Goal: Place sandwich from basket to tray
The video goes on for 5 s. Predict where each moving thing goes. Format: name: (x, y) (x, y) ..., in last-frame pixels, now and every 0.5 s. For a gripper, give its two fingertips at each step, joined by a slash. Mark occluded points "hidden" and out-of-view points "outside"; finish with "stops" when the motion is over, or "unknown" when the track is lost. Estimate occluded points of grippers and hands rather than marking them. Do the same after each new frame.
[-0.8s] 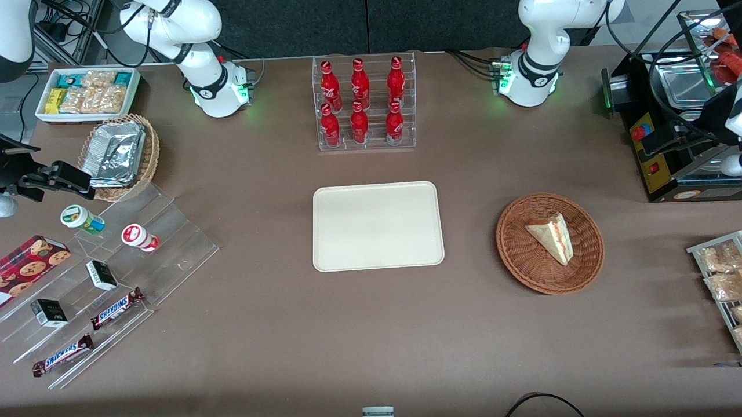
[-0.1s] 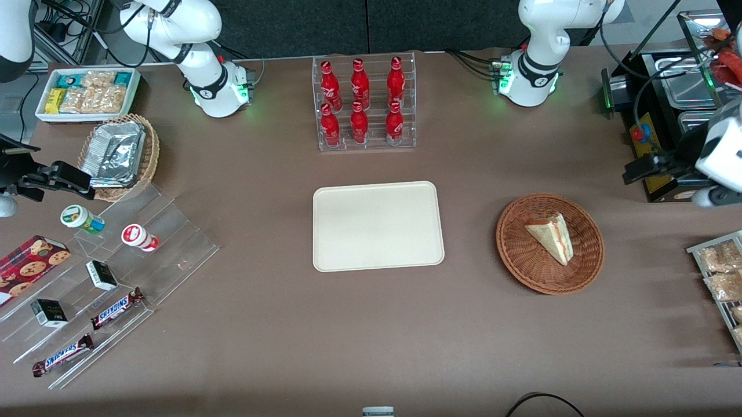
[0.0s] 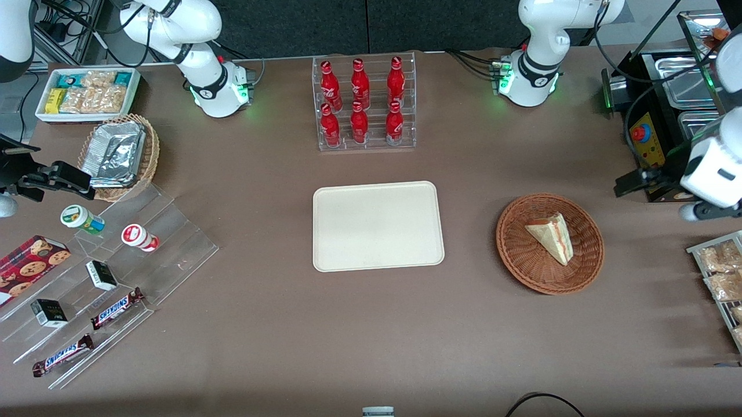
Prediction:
triangular sandwich: (553, 237) (553, 237) (553, 238) (553, 239) (553, 240) (553, 241) (554, 236) (524, 229) (468, 227) (407, 230) (382, 232)
gripper: (618, 192)/(661, 184) (595, 227)/(630, 212) (573, 238)/(602, 221) (552, 237)/(577, 220) (545, 236)/(568, 219) (545, 233)/(559, 222) (551, 227)/(557, 222) (535, 215)/(540, 212) (460, 205)/(466, 204) (392, 205)/(397, 205) (372, 219)/(377, 219)

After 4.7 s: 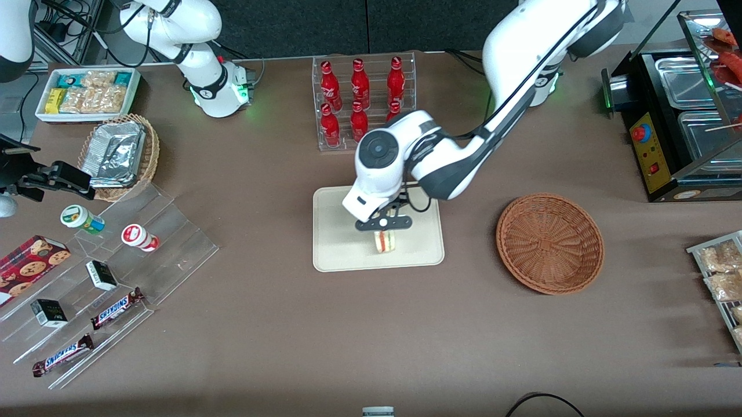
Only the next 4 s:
gripper: (379, 212)/(385, 211) (371, 221)/(376, 221) (370, 221)/(375, 221) (369, 222)/(376, 222) (356, 223)/(384, 223) (377, 225)/(413, 223) (434, 252)/(472, 248) (502, 249)/(543, 247) (562, 198)/(607, 200)

